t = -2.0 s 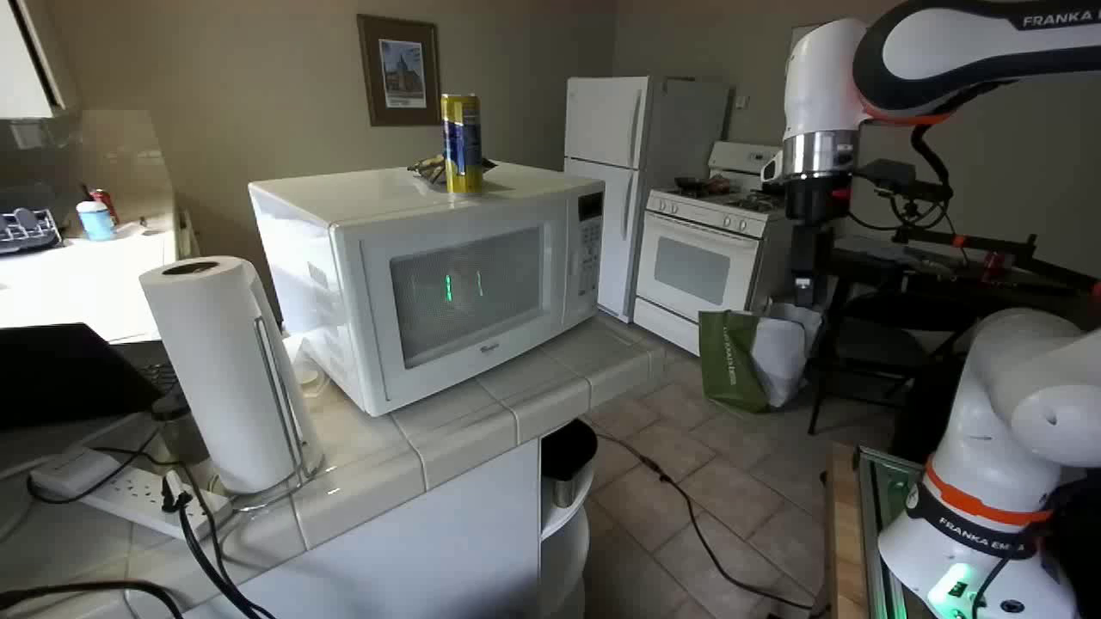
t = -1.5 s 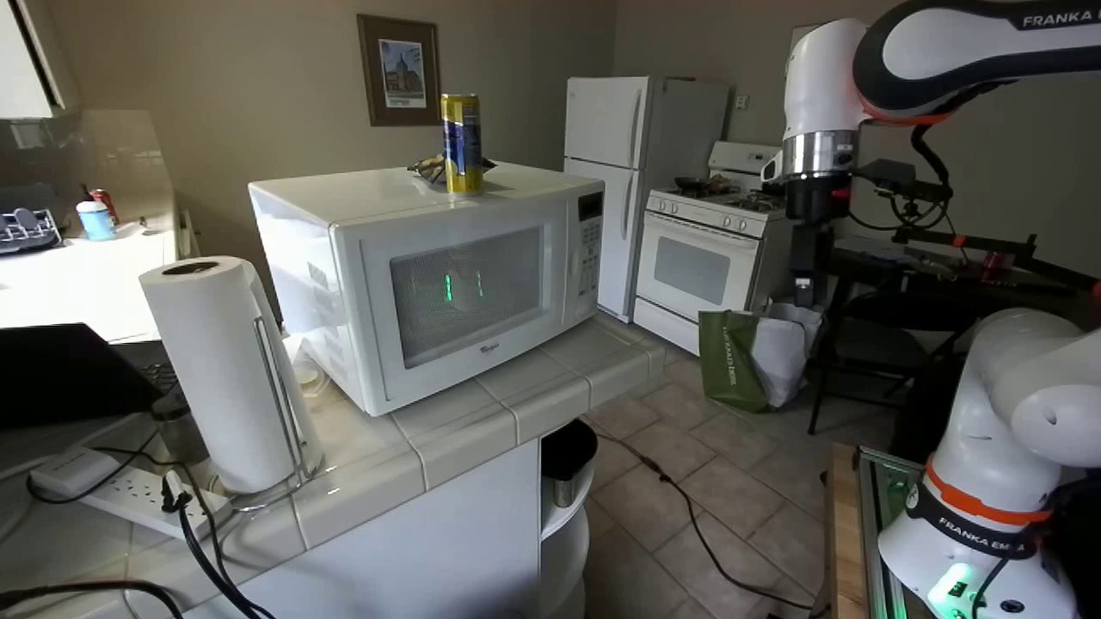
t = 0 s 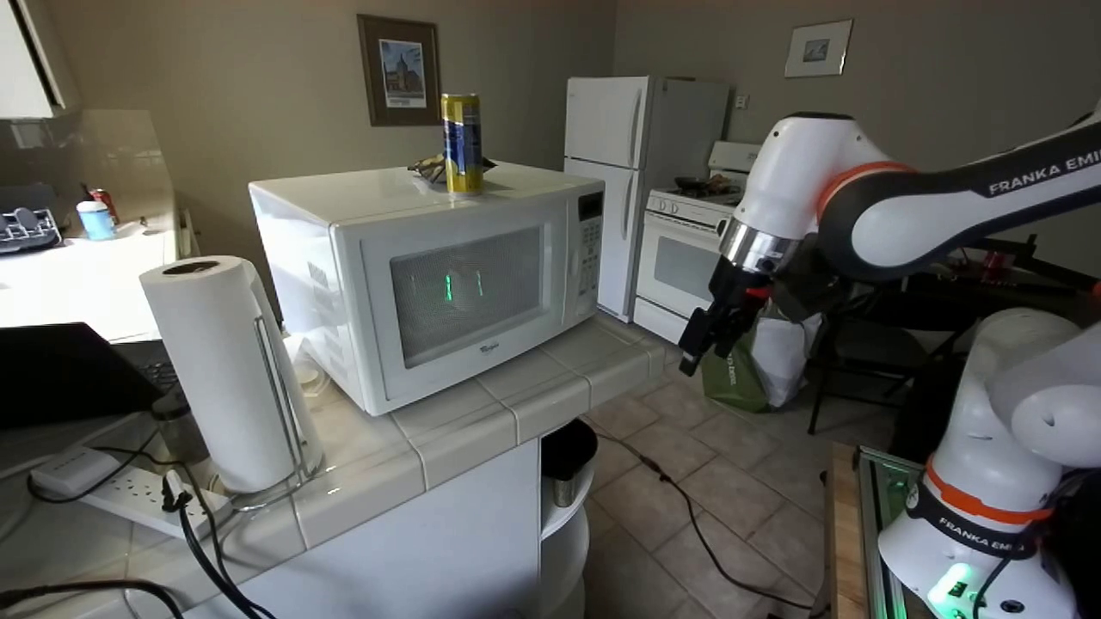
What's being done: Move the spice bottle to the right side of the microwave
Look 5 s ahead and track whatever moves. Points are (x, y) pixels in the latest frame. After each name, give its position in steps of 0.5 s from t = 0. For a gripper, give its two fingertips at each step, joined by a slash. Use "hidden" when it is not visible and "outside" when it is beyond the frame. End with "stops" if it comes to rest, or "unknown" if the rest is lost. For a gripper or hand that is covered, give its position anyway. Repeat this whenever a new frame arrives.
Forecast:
gripper: (717, 357)/(686, 374) (676, 398)/(640, 419) (679, 413)/(645, 438) (678, 415)/(645, 440) (672, 419)/(640, 446) (659, 427)/(627, 455) (647, 464)/(618, 494) (623, 492)/(595, 522) (622, 491)/(593, 521) (596, 483)/(566, 510) (579, 477)/(547, 501)

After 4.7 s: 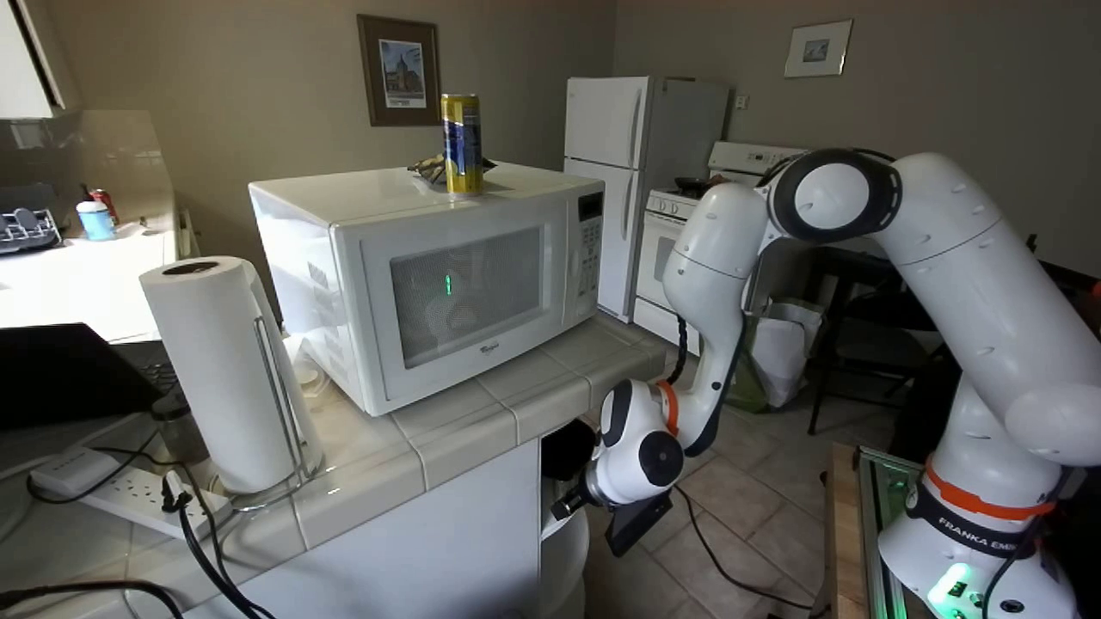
spice bottle with black cap: (564, 483) (564, 484) (563, 486) (573, 491) (606, 504) (633, 510) (628, 484) (597, 441) (573, 417) (549, 394) (492, 414)
gripper: (589, 481)/(558, 507) (578, 477)/(546, 500) (566, 478)/(547, 489) (572, 484)/(555, 494) (607, 502)/(589, 515) (639, 507)/(623, 524) (630, 483)/(616, 504) (586, 415)/(568, 436) (576, 402)/(557, 422) (550, 385)/(528, 404) (493, 402)/(466, 421)

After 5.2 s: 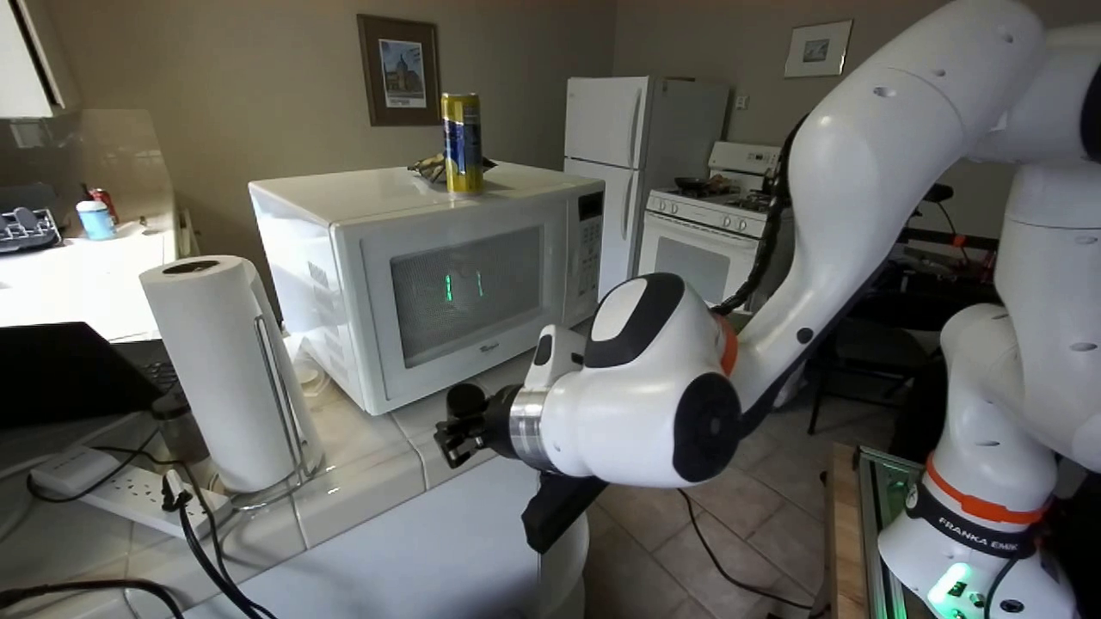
spice bottle with black cap: (468, 423) (416, 420) (391, 397) (365, 408) (357, 416) stops
gripper: (469, 411)/(440, 430) (419, 408)/(388, 425) (396, 386)/(364, 399) (373, 399)/(341, 412) (361, 405)/(329, 420) (361, 409)/(313, 432) (372, 405)/(308, 437) (422, 417)/(363, 458) (471, 402)/(426, 453) (557, 343)/(537, 388) (611, 297)/(602, 329)

